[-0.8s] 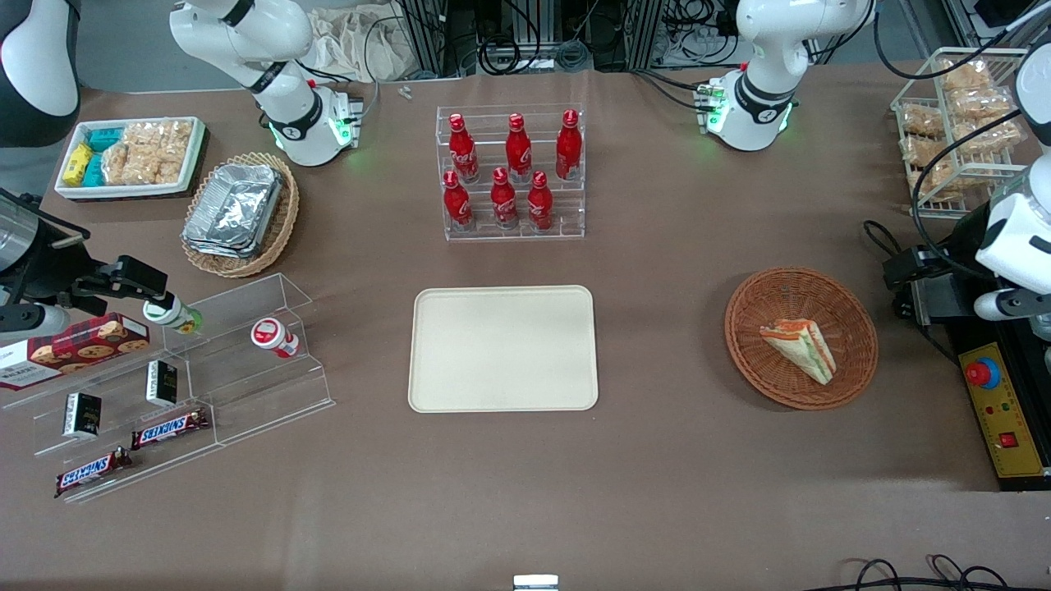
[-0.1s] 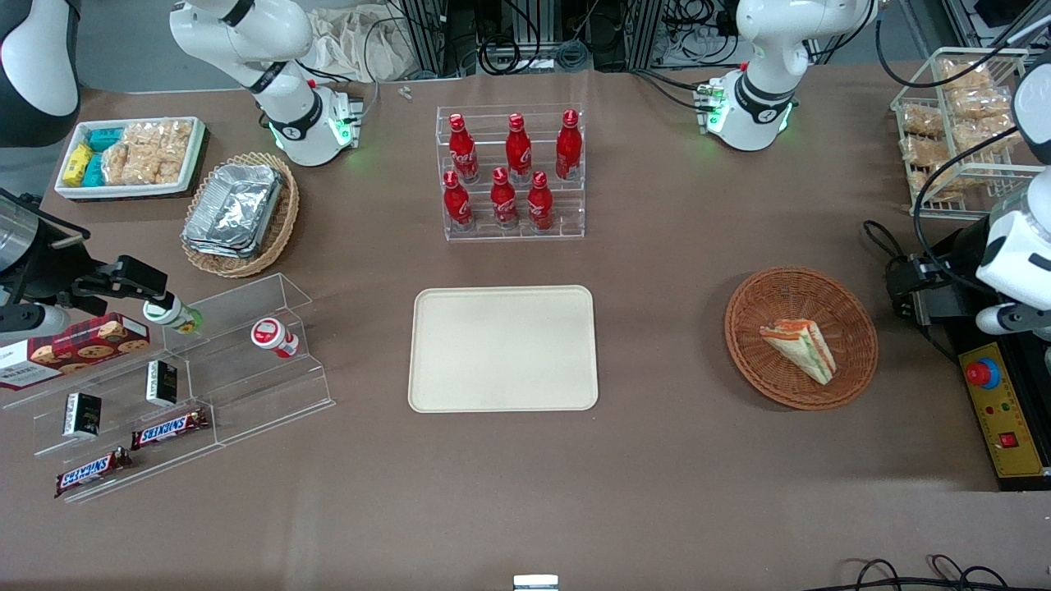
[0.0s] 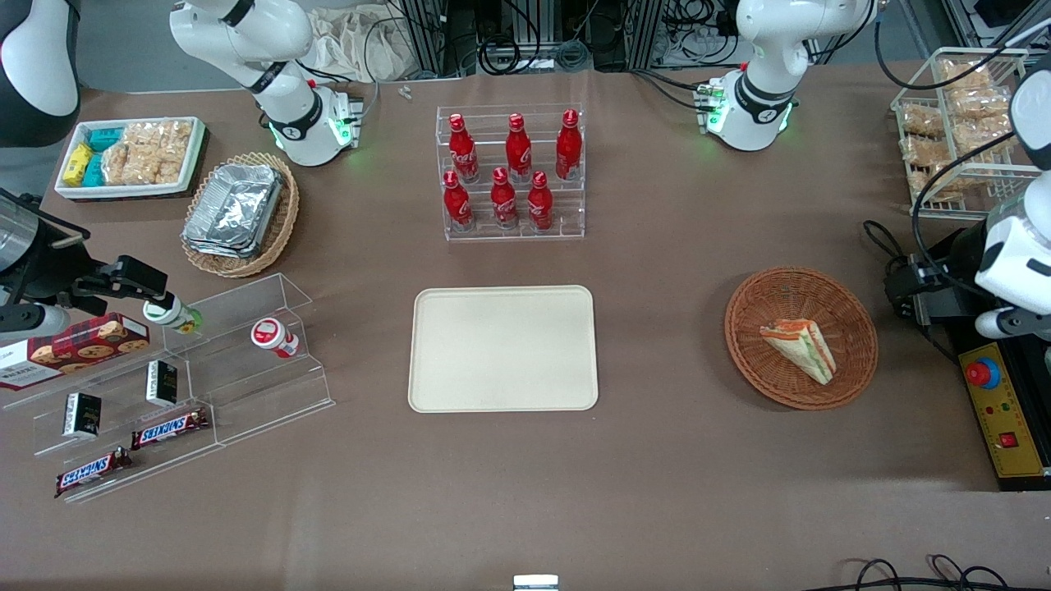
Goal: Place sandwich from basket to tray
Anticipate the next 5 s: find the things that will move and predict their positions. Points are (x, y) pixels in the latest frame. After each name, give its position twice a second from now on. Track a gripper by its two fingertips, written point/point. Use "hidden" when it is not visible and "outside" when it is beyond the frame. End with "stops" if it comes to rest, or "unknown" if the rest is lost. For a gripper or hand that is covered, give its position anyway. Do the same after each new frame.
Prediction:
triangular sandwich: (801, 348) (801, 348) (801, 348) (801, 348) (801, 348) (804, 348) (837, 341) (869, 334) (825, 329) (697, 331) (596, 340)
gripper: (889, 300)/(951, 287) (863, 339)/(899, 302) (822, 370)/(846, 330) (801, 361)/(824, 323) (794, 353)/(818, 317) (793, 349)/(810, 324) (804, 352)/(811, 340) (850, 340)/(856, 331) (849, 315)/(859, 308) (681, 320)/(692, 318) (582, 321)/(592, 321)

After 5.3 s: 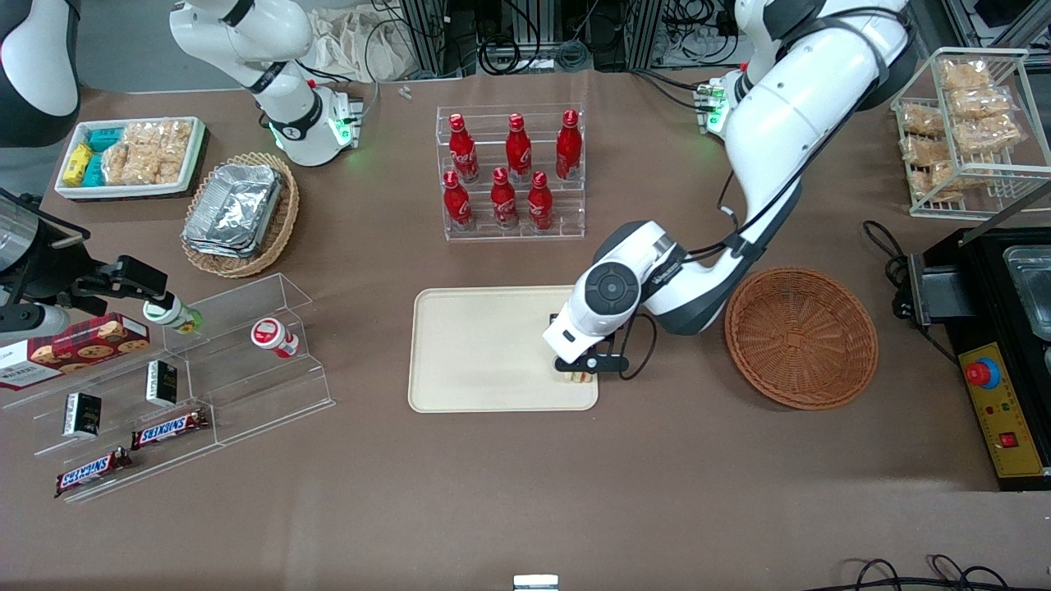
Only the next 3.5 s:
gripper: (576, 331)/(585, 331) (568, 331)/(583, 330) (556, 336)/(600, 334) (599, 347)/(649, 341) (689, 339)/(746, 321) (757, 324)/(814, 300) (907, 298)/(968, 275) (945, 287)/(1012, 275)

